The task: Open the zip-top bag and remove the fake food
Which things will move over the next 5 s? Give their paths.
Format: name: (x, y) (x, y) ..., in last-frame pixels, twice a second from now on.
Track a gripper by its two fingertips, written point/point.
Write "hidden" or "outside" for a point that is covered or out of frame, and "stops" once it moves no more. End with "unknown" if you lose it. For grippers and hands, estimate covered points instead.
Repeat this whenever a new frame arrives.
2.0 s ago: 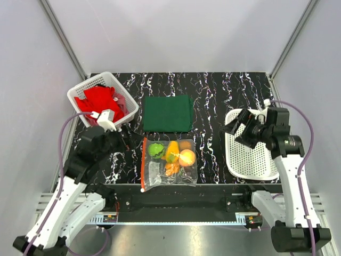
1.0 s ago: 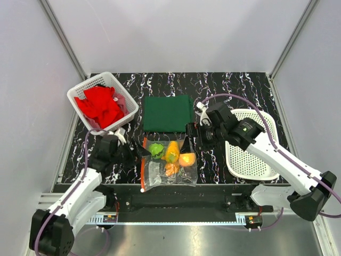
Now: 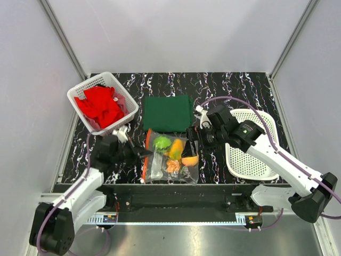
clear zip-top bag with orange zipper: (170, 158) (151, 134) (165, 145) (166, 147) (168, 144) (171, 139) (172, 140) (173, 140) (173, 139) (173, 140) (173, 144)
small green fake watermelon: (162, 143) (160, 114) (175, 130) (176, 132) (177, 130) (179, 127) (179, 129) (179, 131) (179, 131) (180, 132) (181, 135)
round orange fake peach: (190, 158) (142, 139) (155, 151) (155, 152) (158, 148) (164, 142) hidden hidden hidden hidden hidden
robot's left gripper: (152, 152)/(152, 152) (164, 128)/(164, 128) (171, 139)/(171, 139) (173, 142)/(173, 142) (174, 138)/(176, 139) (151, 144)/(163, 150) (152, 150)/(160, 156) (157, 146)/(163, 152) (159, 150)/(162, 153) (161, 149)/(161, 150) (163, 146)/(164, 147)
robot's right gripper: (182, 155)/(197, 152) (174, 123)/(192, 124) (176, 125)/(190, 131) (175, 126)/(187, 131) (176, 130)/(177, 131) (177, 122)/(177, 122) (176, 121)/(176, 121) (175, 120)/(175, 120) (174, 119)/(174, 119) (174, 118)/(180, 125) (175, 131)/(188, 124)

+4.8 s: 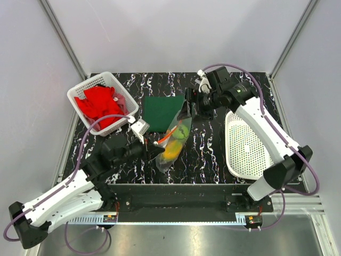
clear zip-top bag with orange zipper: (174, 141) (173, 148) (172, 153) (178, 153) (180, 153) (180, 154) (180, 155) (179, 155) (175, 154) (167, 152) (162, 151)
yellow-orange fake mango: (172, 150) (172, 153) (171, 155) (171, 156) (171, 156) (171, 157) (171, 158) (171, 158) (166, 156) (156, 153) (151, 152)
small green fake watermelon: (181, 132) (181, 138) (181, 142) (189, 150) (193, 154) (193, 155) (193, 157) (192, 156) (187, 156) (178, 158) (173, 160)
round orange fake peach: hidden (165, 158) (165, 160) (171, 161) (175, 162) (175, 164) (175, 165) (175, 165) (170, 164) (161, 162) (155, 162)
round brown fake fruit: hidden hidden hidden hidden hidden (187, 166) (187, 166) (187, 166) (182, 166) (173, 167) (168, 168)
lumpy orange fake food piece: hidden hidden hidden (177, 147) (179, 147) (180, 148) (180, 149) (179, 149) (175, 148) (169, 148) (165, 149)
robot's left gripper: (164, 148)/(164, 149) (166, 146)/(166, 146) (166, 145)/(166, 146) (165, 145)/(166, 145) (159, 145)/(164, 151) (164, 142)/(164, 142) (165, 142)/(165, 142) (165, 143)/(165, 143) (156, 139)/(156, 139) (142, 132)/(142, 132) (141, 132)/(141, 132)
robot's right gripper: (178, 119)/(192, 121) (171, 133)/(177, 120) (166, 139)/(166, 128) (163, 140)/(163, 140) (164, 142)/(164, 142) (163, 141)/(163, 141) (161, 141)/(162, 135) (158, 137)/(158, 135) (165, 137)/(165, 137) (187, 142)/(187, 142) (198, 150)/(198, 150)

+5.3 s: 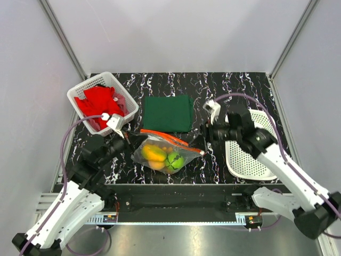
clear zip-top bag with orange zipper: (165, 152) (168, 154) (168, 155) (168, 156) (168, 156) (169, 157) (169, 155) (170, 149) (172, 144) (172, 141) (172, 140)
yellow-orange fake mango: (153, 153) (156, 156) (157, 156) (157, 158) (158, 159) (158, 159) (159, 157) (161, 149) (162, 142) (165, 139) (167, 135)
round orange fake peach: (157, 162) (160, 165) (161, 166) (162, 167) (163, 168) (164, 169) (164, 167) (164, 160) (165, 153) (165, 151) (162, 147)
round brown fake fruit: (170, 169) (174, 170) (175, 170) (176, 170) (177, 170) (178, 170) (178, 170) (178, 168) (178, 166) (176, 165) (168, 164)
lumpy orange fake food piece: (167, 150) (171, 151) (171, 151) (171, 152) (171, 152) (172, 153) (173, 152) (175, 149) (177, 146) (178, 146) (177, 149)
robot's left gripper: (148, 135)/(148, 135) (152, 141)/(152, 141) (153, 141)/(153, 141) (152, 142)/(152, 142) (152, 143)/(152, 143) (153, 144)/(153, 144) (153, 142)/(153, 142) (134, 126)/(148, 125) (156, 137)/(170, 128) (167, 129)/(167, 129) (159, 128)/(159, 128)
robot's right gripper: (189, 145)/(195, 140) (178, 140)/(182, 135) (176, 147)/(179, 143) (178, 144)/(183, 139) (180, 141)/(184, 137) (181, 136)/(186, 131) (177, 145)/(179, 143) (172, 129)/(172, 129) (174, 129)/(174, 129) (177, 130)/(177, 130) (190, 132)/(190, 132)

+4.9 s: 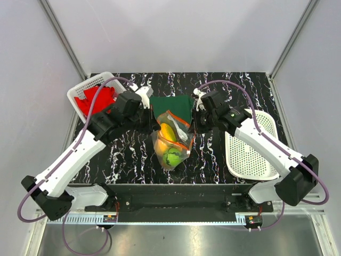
clear zip-top bag with orange zipper: (172, 140) (172, 144) (177, 143) (176, 144) (174, 146) (171, 147) (169, 146) (169, 144) (168, 144) (168, 146) (169, 149)
yellow-orange fake mango: (167, 134) (166, 139) (177, 137) (174, 137) (170, 139) (162, 139) (159, 137) (161, 135) (162, 139) stops
round orange fake peach: (162, 147) (159, 152) (169, 147) (166, 148) (163, 151) (160, 154) (158, 154) (157, 153) stops
round brown fake fruit: (169, 164) (163, 168) (168, 165) (168, 166) (168, 167) (169, 167) (168, 166) (166, 165) (166, 165) (165, 166) (162, 168)
robot's left gripper: (160, 127)/(160, 127) (167, 130)/(167, 130) (174, 126)/(174, 126) (174, 127)/(174, 127) (170, 128)/(170, 128) (170, 128)/(170, 128) (168, 131)/(168, 131) (163, 130)/(163, 130) (163, 132)/(163, 132) (166, 133)/(166, 133) (170, 132)/(170, 132)
robot's right gripper: (189, 132)/(189, 132) (191, 136)/(196, 135) (183, 127)/(186, 127) (177, 135)/(179, 135) (171, 137)/(175, 137) (165, 144)/(175, 144) (165, 144)/(170, 144) (170, 139)/(170, 139) (172, 141)/(173, 141) (164, 146)/(175, 144) (168, 155)/(180, 152)

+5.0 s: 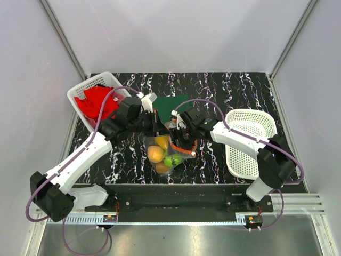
clear zip-top bag with orange zipper: (169, 148) (168, 151) (168, 154) (168, 155) (168, 155) (168, 155) (164, 157) (162, 158) (164, 157) (172, 154) (178, 152)
yellow-orange fake mango: (162, 141) (162, 143) (162, 147) (162, 148) (163, 148) (162, 148) (156, 150) (153, 149) (157, 148) (171, 140) (173, 131)
small green fake watermelon: (172, 158) (171, 163) (170, 169) (170, 169) (169, 169) (170, 168) (171, 166) (170, 164) (170, 166) (175, 168) (181, 168)
round orange fake peach: (155, 154) (155, 154) (154, 159) (154, 162) (153, 162) (154, 162) (152, 166) (148, 166) (150, 165) (161, 163) (169, 160)
round brown fake fruit: (163, 167) (159, 169) (157, 174) (158, 176) (158, 176) (159, 176) (161, 179) (158, 178) (158, 178) (167, 178) (176, 176)
lumpy orange fake food piece: hidden hidden hidden (175, 157) (175, 157) (175, 157) hidden hidden hidden (179, 157) (182, 150)
robot's left gripper: (170, 132)/(170, 132) (174, 129)/(174, 129) (173, 133)/(173, 133) (170, 135)/(170, 135) (168, 136)/(168, 136) (171, 134)/(171, 134) (174, 135)/(174, 135) (173, 139)/(173, 139) (169, 138)/(169, 138) (163, 138)/(163, 138) (167, 136)/(167, 136)
robot's right gripper: (168, 155)/(180, 152) (168, 160)/(178, 157) (167, 166)/(177, 164) (169, 160)/(177, 158) (174, 150)/(176, 150) (164, 150)/(171, 150) (155, 155)/(167, 154) (155, 156)/(163, 154) (164, 155)/(171, 152) (178, 148)/(187, 146) (175, 141)/(183, 140)

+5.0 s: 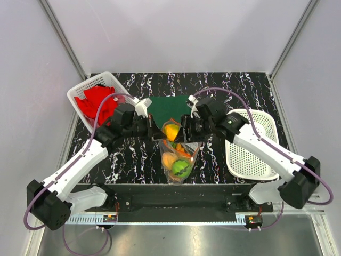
clear zip-top bag with orange zipper: (178, 152) (174, 147) (175, 145) (177, 145) (177, 146) (178, 150) (178, 154) (178, 156) (177, 154) stops
yellow-orange fake mango: (172, 132) (195, 120) (238, 137) (238, 149) stops
small green fake watermelon: (181, 168) (178, 164) (178, 162) (179, 162) (179, 162) (181, 161) (182, 165) (181, 166) (181, 145) (206, 123) (243, 133)
round orange fake peach: (169, 160) (166, 157) (167, 156) (167, 155) (167, 156) (166, 157) (164, 158) stops
round brown fake fruit: (176, 176) (174, 173) (173, 171) (174, 171) (174, 171) (173, 171) (169, 173) (166, 173) (170, 172) stops
lumpy orange fake food piece: (182, 150) (176, 145) (176, 144) (179, 145) (179, 145) hidden (175, 152) (173, 151) (181, 157) stops
robot's left gripper: (167, 137)/(167, 137) (161, 133)/(161, 133) (163, 130)/(163, 130) (168, 130)/(168, 130) (170, 131)/(170, 131) (171, 136)/(171, 136) (174, 137)/(174, 137) (173, 142)/(173, 142) (170, 139)/(170, 139) stops
robot's right gripper: (176, 141)/(184, 141) (197, 131)/(206, 131) (236, 141)/(245, 146) (232, 143)/(247, 153) (182, 126)/(192, 126) (180, 152)/(187, 152) (177, 162)/(190, 161) (175, 170)/(186, 169) (173, 143)/(186, 143) (200, 118)/(213, 121) (240, 130)/(254, 135)

